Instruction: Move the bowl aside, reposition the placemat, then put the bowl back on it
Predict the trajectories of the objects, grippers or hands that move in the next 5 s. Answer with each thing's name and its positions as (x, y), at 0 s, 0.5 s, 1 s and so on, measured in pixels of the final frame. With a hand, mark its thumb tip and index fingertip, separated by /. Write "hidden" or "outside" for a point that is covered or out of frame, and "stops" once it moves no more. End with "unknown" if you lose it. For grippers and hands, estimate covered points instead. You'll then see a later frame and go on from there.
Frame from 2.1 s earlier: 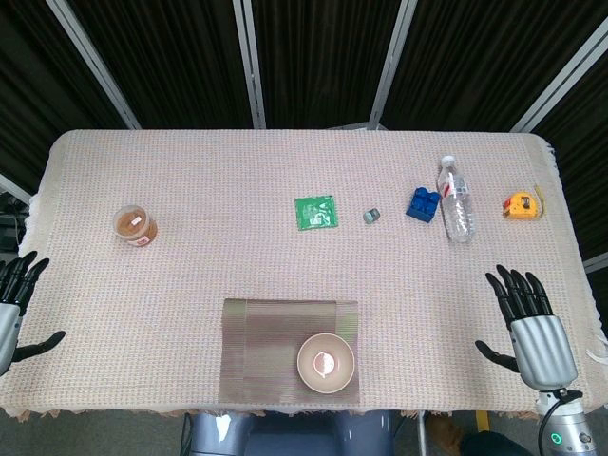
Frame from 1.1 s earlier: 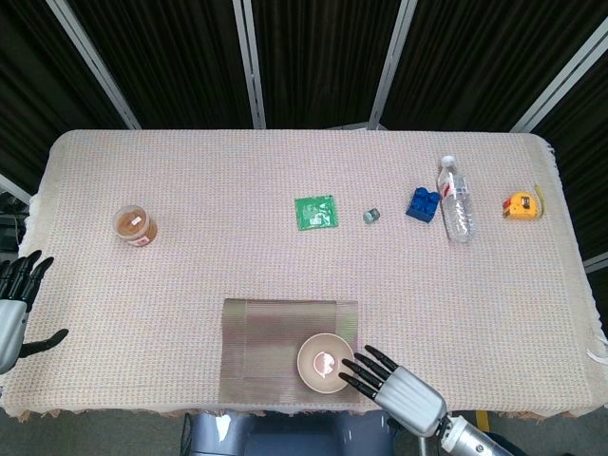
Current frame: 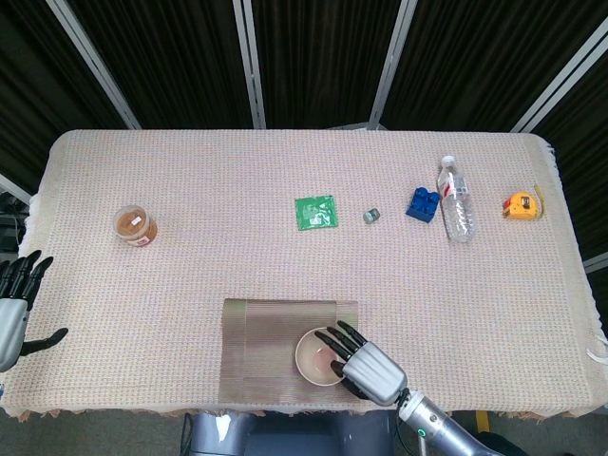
beige bowl: (323, 356) (358, 296) (407, 267) stops
left robot hand: (67, 331)/(52, 257) (67, 331)/(51, 257) (67, 332)/(52, 258) (67, 332)/(53, 258) (106, 351)/(107, 288) (171, 382)/(187, 348) (206, 398)/(218, 384) (213, 402)/(225, 390) (221, 402)/(230, 393) (225, 399)/(232, 393) (228, 396)/(233, 390)
right robot hand: (343, 382)/(337, 372) (371, 327)/(371, 318) (413, 294)/(413, 286) (412, 305)/(407, 265) (438, 323)/(445, 256) (463, 337)/(479, 265) (466, 338)/(482, 266) (469, 337)/(487, 264) (471, 336)/(489, 263) stops

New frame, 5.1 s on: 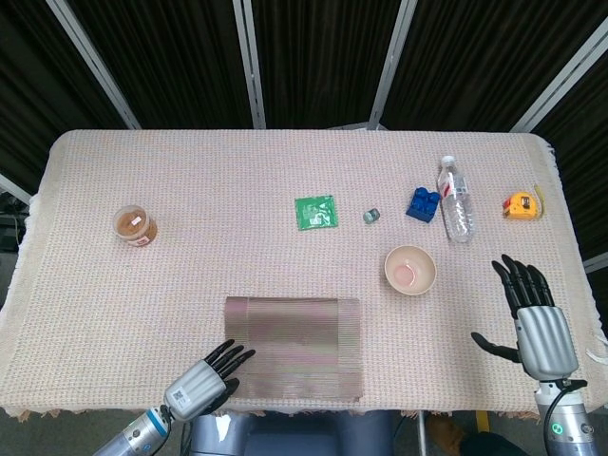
brown woven placemat: (293, 348) (291, 347) (290, 328) (286, 302) (279, 300) stops
left robot hand: (228, 395)/(234, 390) (238, 349)/(244, 341) (235, 266)/(238, 259) (209, 228)/(209, 205) (176, 238)/(170, 181) (117, 268)/(100, 200) (85, 293)/(63, 222) (83, 297)/(61, 226) stops
right robot hand: (472, 334)/(493, 262) (475, 332)/(497, 259) (482, 325)/(507, 254) (483, 324)/(505, 253) (467, 334)/(479, 264) (416, 367)/(404, 318) (380, 385)/(358, 355) (368, 383)/(347, 358) (361, 377)/(341, 355) (354, 373)/(340, 358) (352, 370)/(347, 361)

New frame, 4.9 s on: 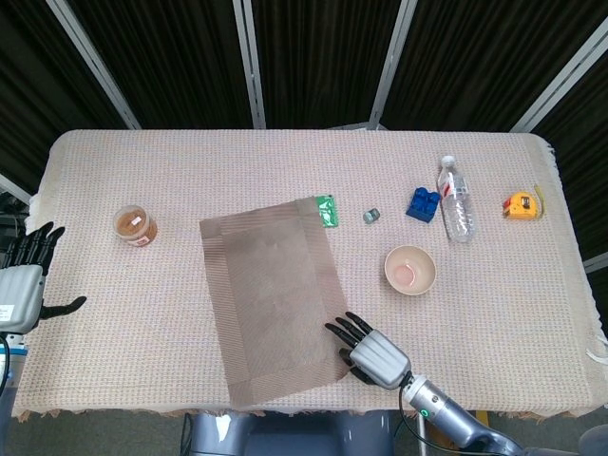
brown woven placemat: (280, 301) (283, 303) (309, 296) (331, 282) (340, 277) stops
left robot hand: (85, 298)/(64, 228) (85, 299)/(63, 228) (82, 299)/(59, 229) (79, 300)/(57, 229) (95, 300)/(82, 231) (153, 293)/(161, 235) (210, 284)/(225, 251) (229, 285)/(241, 257) (231, 282)/(242, 258) (235, 278)/(246, 263) (241, 276)/(249, 265)
right robot hand: (351, 370)/(346, 361) (357, 370)/(351, 362) (387, 333)/(381, 326) (413, 290)/(401, 276) (438, 271)/(411, 230) (477, 293)/(484, 224) (484, 316)/(506, 245) (484, 316)/(504, 246) (485, 315)/(507, 245) stops

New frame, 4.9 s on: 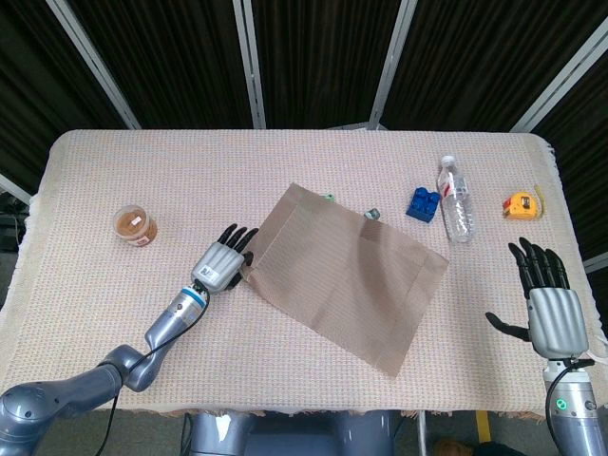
brown woven placemat: (342, 277) (342, 278) (327, 286) (297, 299) (277, 309) (272, 313) (268, 315) stops
left robot hand: (240, 276)/(249, 264) (243, 276)/(247, 270) (230, 300)/(233, 295) (205, 334)/(207, 329) (186, 349)/(188, 344) (179, 362)/(186, 348) (156, 367)/(176, 318) (122, 337)/(129, 269) (89, 304)/(73, 232) (86, 299)/(69, 227) (87, 299)/(70, 227)
right robot hand: (486, 314)/(509, 244) (487, 314)/(510, 244) (487, 315)/(512, 244) (486, 317)/(512, 245) (486, 317)/(514, 244) (486, 318)/(514, 245) (485, 319)/(511, 247) (474, 321)/(488, 253) (447, 319)/(445, 264) (416, 310)/(412, 281) (406, 299)/(409, 292)

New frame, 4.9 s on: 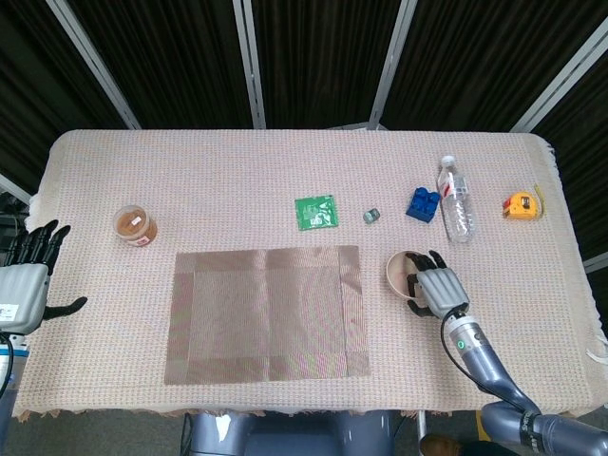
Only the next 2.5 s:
beige bowl: (411, 276) (395, 269) (333, 296) (299, 320) (280, 329) (275, 328)
right robot hand: (409, 302)/(412, 294) (386, 297)/(389, 290) (341, 327)/(336, 318) (306, 340)/(300, 334) (287, 347)/(277, 338) (296, 343)/(268, 321)

